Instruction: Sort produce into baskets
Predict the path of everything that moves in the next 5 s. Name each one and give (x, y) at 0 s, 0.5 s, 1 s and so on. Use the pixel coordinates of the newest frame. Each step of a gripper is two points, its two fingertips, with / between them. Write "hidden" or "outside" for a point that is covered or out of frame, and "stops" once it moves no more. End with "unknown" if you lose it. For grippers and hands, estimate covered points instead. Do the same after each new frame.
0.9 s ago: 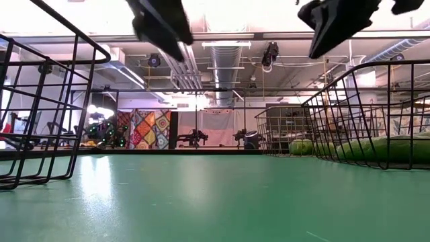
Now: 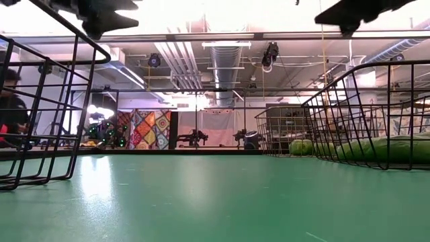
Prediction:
robot's left gripper: (140, 22)/(140, 9) (122, 32)/(117, 19) (111, 38)/(100, 25) (112, 49)/(100, 37) (112, 51)/(101, 40) (113, 55)/(102, 44) (114, 56)/(103, 46) stops
robot's right gripper: (315, 19)/(315, 19) (314, 42)/(314, 42) (335, 62)/(335, 63) (328, 84)/(328, 84) (327, 90)/(327, 90) stops

